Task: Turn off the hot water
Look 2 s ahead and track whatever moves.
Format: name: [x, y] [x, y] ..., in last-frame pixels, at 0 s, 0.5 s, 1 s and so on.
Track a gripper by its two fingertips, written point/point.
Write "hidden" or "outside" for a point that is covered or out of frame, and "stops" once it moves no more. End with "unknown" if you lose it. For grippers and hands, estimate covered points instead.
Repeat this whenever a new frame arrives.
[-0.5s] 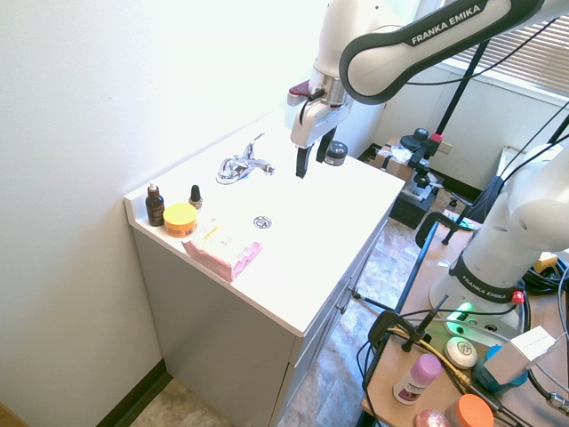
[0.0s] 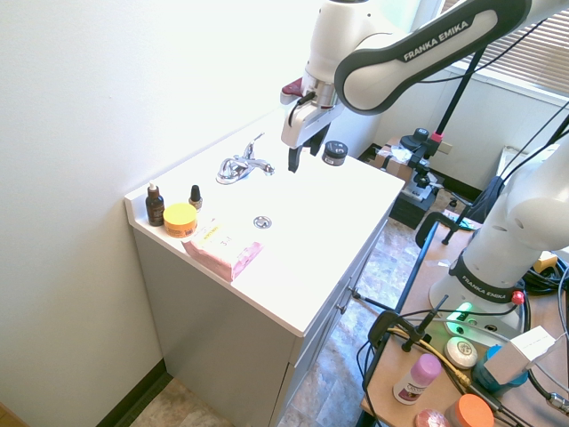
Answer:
robot gripper: [292, 172]/[313, 155] [257, 159]/[282, 141] [244, 163]/[269, 146] [232, 168]/[257, 152] [224, 172]/[249, 156]

